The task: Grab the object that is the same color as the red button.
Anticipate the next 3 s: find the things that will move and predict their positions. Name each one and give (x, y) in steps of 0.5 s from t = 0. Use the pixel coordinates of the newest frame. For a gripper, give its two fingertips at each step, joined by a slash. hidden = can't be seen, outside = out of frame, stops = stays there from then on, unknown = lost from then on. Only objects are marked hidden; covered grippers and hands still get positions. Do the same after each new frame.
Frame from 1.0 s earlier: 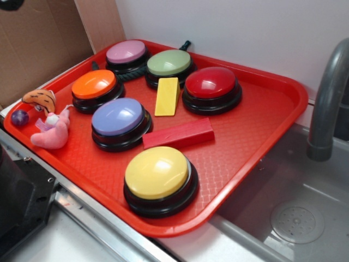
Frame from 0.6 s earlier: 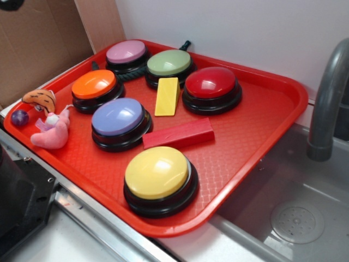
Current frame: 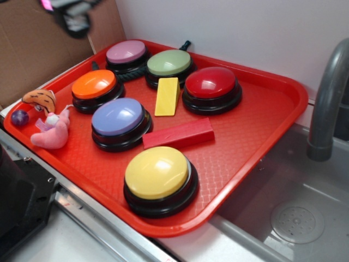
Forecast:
red rectangular block: (179, 136) (179, 136) (179, 136) (179, 136) (177, 136) (173, 131) (153, 73)
robot's right gripper: (65, 20)/(85, 37) (149, 64)/(173, 83) (172, 97)/(197, 116) (182, 121)/(207, 141) (189, 131)/(211, 149) (187, 131)/(204, 148) (167, 66)/(182, 79)

